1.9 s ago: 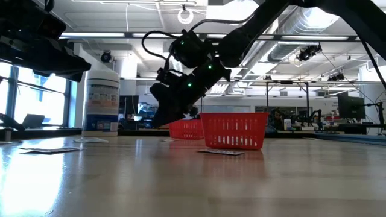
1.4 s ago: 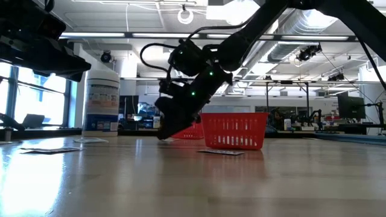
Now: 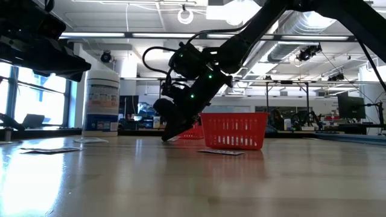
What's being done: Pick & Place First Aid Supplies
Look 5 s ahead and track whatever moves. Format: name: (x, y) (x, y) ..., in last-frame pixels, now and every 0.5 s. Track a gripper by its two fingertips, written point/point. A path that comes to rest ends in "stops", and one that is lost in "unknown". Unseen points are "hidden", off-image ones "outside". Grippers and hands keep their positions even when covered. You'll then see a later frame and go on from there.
red plastic basket: (233, 131) (233, 131) (233, 131) (233, 131) (233, 131) (233, 131) (234, 131) (235, 131) (240, 131) (246, 130) (226, 130)
small white packet: (172, 139) (169, 120) hidden hidden hidden hidden hidden hidden hidden hidden hidden
robot's right gripper: (169, 144)/(169, 144) (163, 119)/(164, 119) (169, 101)/(169, 101) (182, 108)/(186, 109) (137, 55)/(138, 62) (222, 96)/(222, 99) (226, 142)/(227, 141) (240, 158)/(239, 156) (213, 120)/(210, 125) (323, 121)/(319, 125) (278, 130)/(279, 126)

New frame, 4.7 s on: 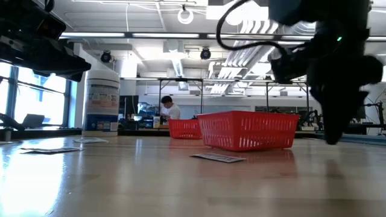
red plastic basket: (248, 130) (212, 130) stops
printed flat sachet: (218, 158) (218, 158) (217, 157) (217, 157) (216, 156) (214, 148) (194, 103) (174, 54) hidden hidden hidden
robot's right gripper: (332, 145)/(332, 142) (251, 120)/(253, 117) (252, 117)/(245, 118) (236, 162)/(229, 156) (236, 185)/(234, 180) (231, 181)/(231, 181) (188, 81)/(188, 82) (174, 65)/(174, 65) (181, 106)/(181, 106) (194, 104)/(197, 105) (233, 117)/(235, 116)

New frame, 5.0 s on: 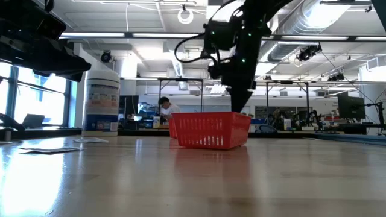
square white gauze packet: hidden hidden hidden (244, 142) (262, 142) (262, 142) (262, 142) (262, 142) (262, 141) (258, 141) (257, 141)
robot's right gripper: (233, 117)/(235, 116) (228, 113)/(229, 113) (230, 132)/(230, 132) (246, 142)/(246, 141) (248, 129)/(248, 129) (242, 129)/(245, 129) (242, 138)/(247, 137) (249, 142)/(254, 141) (250, 145)/(254, 145) (249, 143)/(249, 143) (237, 133)/(238, 133)

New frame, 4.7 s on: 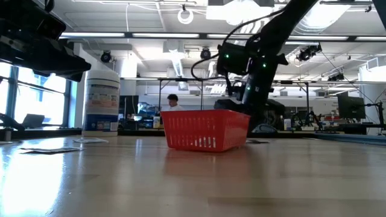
square white gauze packet: (256, 141) (257, 141) (257, 141) (257, 141) (256, 140) (254, 140) (237, 128) (210, 110) (196, 102) (197, 102) (194, 90)
robot's right gripper: (243, 138)/(243, 138) (237, 133)/(238, 133) (242, 139)/(250, 137) (247, 145)/(256, 143) (249, 150)/(251, 150) (247, 149)/(247, 149) (227, 127)/(227, 127) (211, 109)/(211, 109) (194, 91)/(194, 91) (195, 97)/(195, 97) (190, 72)/(190, 72)

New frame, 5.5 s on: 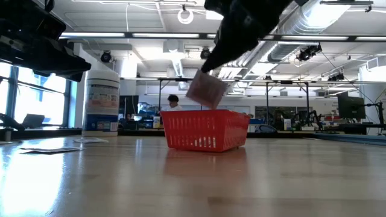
square white gauze packet: (206, 89) (203, 136) stops
robot's right gripper: (202, 71)/(202, 71) (223, 100)/(221, 99) (350, 91)/(347, 90) outside outside outside outside outside (308, 117)/(308, 117) (209, 80)/(209, 80) (193, 117)/(193, 117)

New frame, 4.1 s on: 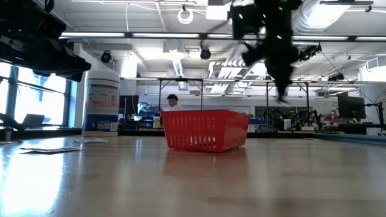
thin white packet: (311, 139) (311, 139) (311, 139) (311, 139) (311, 139) (311, 139) (311, 139) (311, 139) (312, 139) (313, 139) (303, 139)
robot's right gripper: (284, 103)/(284, 103) (201, 87)/(202, 87) (194, 120)/(194, 120) (224, 102)/(226, 101) (274, 115)/(278, 114) (292, 130)/(298, 129) (302, 135)/(306, 134) (305, 143)/(309, 142) (299, 136)/(304, 135) (301, 144)/(306, 144) (285, 140)/(290, 140)

